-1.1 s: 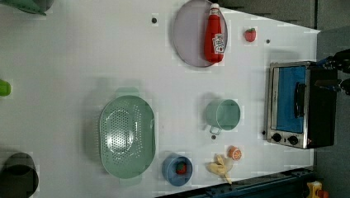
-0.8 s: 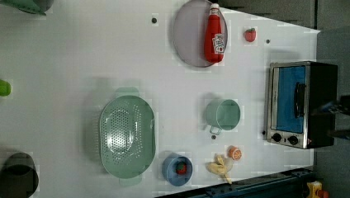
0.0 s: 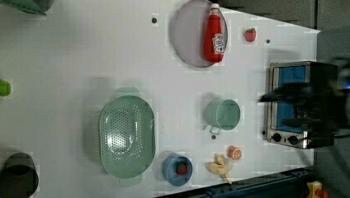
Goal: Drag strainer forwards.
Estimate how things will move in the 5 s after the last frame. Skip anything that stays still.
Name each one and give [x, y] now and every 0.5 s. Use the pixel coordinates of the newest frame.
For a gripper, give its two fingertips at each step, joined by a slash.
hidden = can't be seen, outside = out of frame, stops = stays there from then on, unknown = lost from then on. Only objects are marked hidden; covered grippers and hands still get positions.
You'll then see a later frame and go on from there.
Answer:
green oval strainer: [128, 136] [128, 136] [128, 136] [128, 136] [129, 135] [128, 128] [125, 112] [123, 91] [124, 76] [125, 60] [125, 52]
black robot gripper: [259, 100]/[283, 123] [177, 118]/[202, 140] [145, 113]/[162, 140] [131, 110]/[142, 137] [125, 109]/[133, 136] [118, 100]/[125, 128] [112, 82]/[117, 109] [113, 60]/[117, 89] [116, 42]/[118, 72] [119, 23]/[119, 55] [130, 10]/[132, 43]

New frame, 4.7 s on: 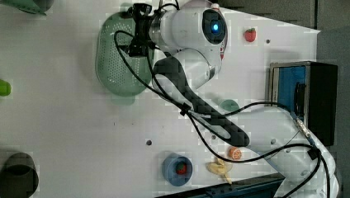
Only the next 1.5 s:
black robot gripper: [120, 15]/[119, 47] [138, 6]/[141, 40] [174, 10]/[183, 45] [208, 24]/[221, 58]

